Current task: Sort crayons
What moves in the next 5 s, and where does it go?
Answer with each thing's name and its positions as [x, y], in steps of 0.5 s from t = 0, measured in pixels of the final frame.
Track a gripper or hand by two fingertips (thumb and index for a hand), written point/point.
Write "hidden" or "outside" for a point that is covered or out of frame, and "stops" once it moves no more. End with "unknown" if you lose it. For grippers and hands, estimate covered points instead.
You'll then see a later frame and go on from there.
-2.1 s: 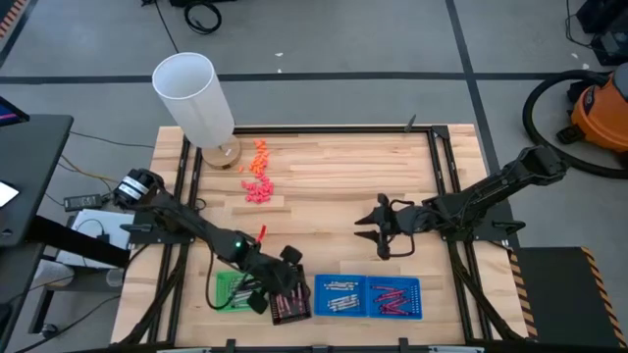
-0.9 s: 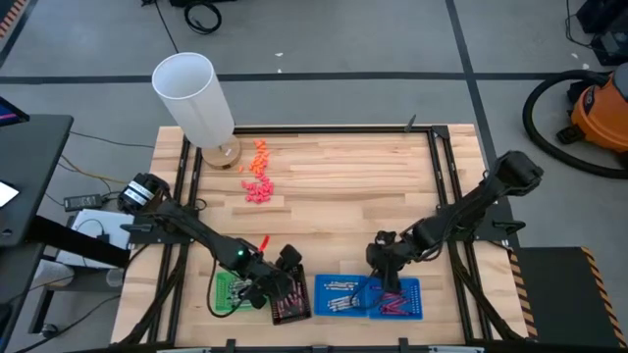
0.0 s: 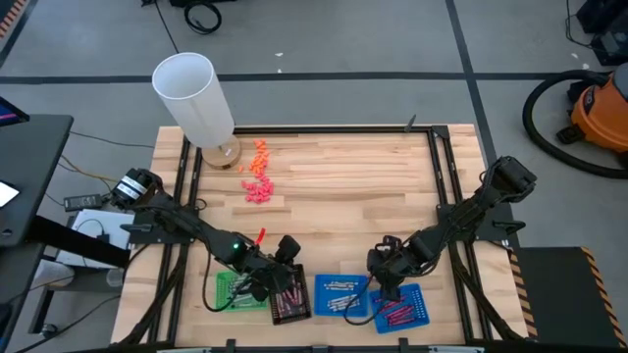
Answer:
pink crayon: hidden hidden hidden hidden hidden hidden [348, 248] [340, 241] [337, 239] [335, 239] [313, 260]
robot's left gripper: [297, 268]/[291, 277] [298, 264]/[292, 273] [299, 263]/[293, 272] [299, 263]/[293, 272] [299, 263]/[293, 272] [309, 255]/[305, 265] [328, 230]/[329, 241] [335, 233]/[335, 245] [336, 235]/[336, 243] [335, 238]/[335, 239] [313, 254]/[313, 257]
robot's right gripper: [378, 280]/[378, 271] [376, 281]/[378, 272] [379, 275]/[380, 266] [382, 271]/[383, 266] [384, 269]/[384, 267] [371, 259]/[372, 257] [348, 251]/[348, 248] [338, 240]/[338, 238] [338, 240]/[338, 237] [337, 242]/[338, 237] [346, 240]/[348, 232]

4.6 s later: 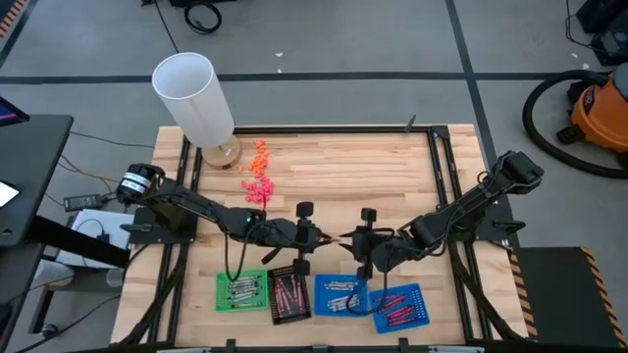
pink crayon: [335, 239] [308, 266] [292, 286] [291, 296] [290, 298] [289, 295] stops
robot's left gripper: [332, 239]/[332, 241] [308, 262]/[307, 265] [297, 288]/[295, 290] [294, 298]/[292, 300] [295, 300]/[293, 302] [296, 296]/[292, 302] [300, 277]/[295, 286] [296, 248]/[293, 256] [281, 224]/[279, 232] [270, 199]/[269, 207] [264, 183]/[264, 190]
robot's right gripper: [339, 243]/[340, 237] [347, 239]/[348, 230] [346, 239]/[348, 230] [345, 239]/[347, 230] [345, 240]/[347, 232] [345, 240]/[346, 232] [345, 238]/[347, 230] [354, 212]/[356, 203] [369, 181]/[372, 172] [385, 151]/[389, 143] [384, 153]/[388, 146]

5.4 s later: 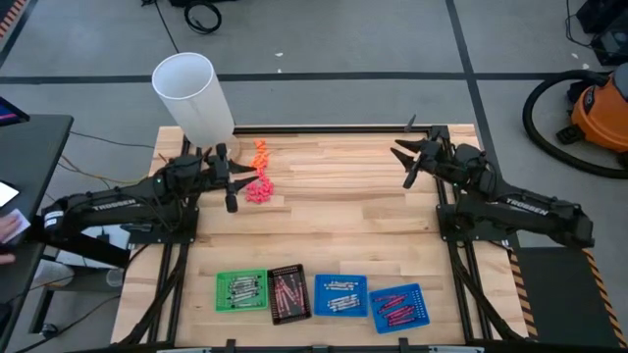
hand on the left: [15, 258]/[21, 223] [3, 272]/[6, 234] outside outside outside outside outside outside outside outside outside
robot's left gripper: [257, 169]/[259, 177] [258, 172]/[260, 179] [250, 172]/[251, 178] [246, 176]/[248, 183] [249, 182]/[251, 189] [242, 184]/[244, 192] stops
robot's right gripper: [390, 148]/[395, 141] [391, 149]/[395, 142] [401, 145]/[405, 139] [406, 147]/[409, 141] stops

